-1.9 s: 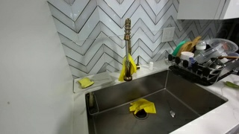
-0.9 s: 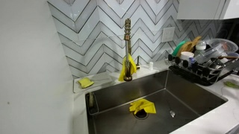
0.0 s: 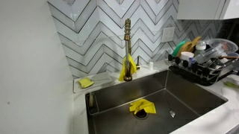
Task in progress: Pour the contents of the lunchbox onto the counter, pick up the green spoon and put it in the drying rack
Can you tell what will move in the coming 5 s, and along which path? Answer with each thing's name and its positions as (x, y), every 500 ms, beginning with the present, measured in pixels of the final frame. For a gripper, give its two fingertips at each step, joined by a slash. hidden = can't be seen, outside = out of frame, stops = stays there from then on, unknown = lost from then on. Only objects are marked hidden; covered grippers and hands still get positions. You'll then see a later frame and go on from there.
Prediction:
gripper: outside outside outside outside outside/(237, 81) outside/(236, 84) (237, 87)/(237, 87) outside outside outside outside

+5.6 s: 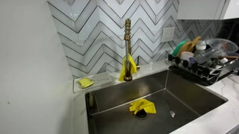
gripper: outside outside outside outside outside outside outside outside/(236, 40) outside/(234, 39) outside outside

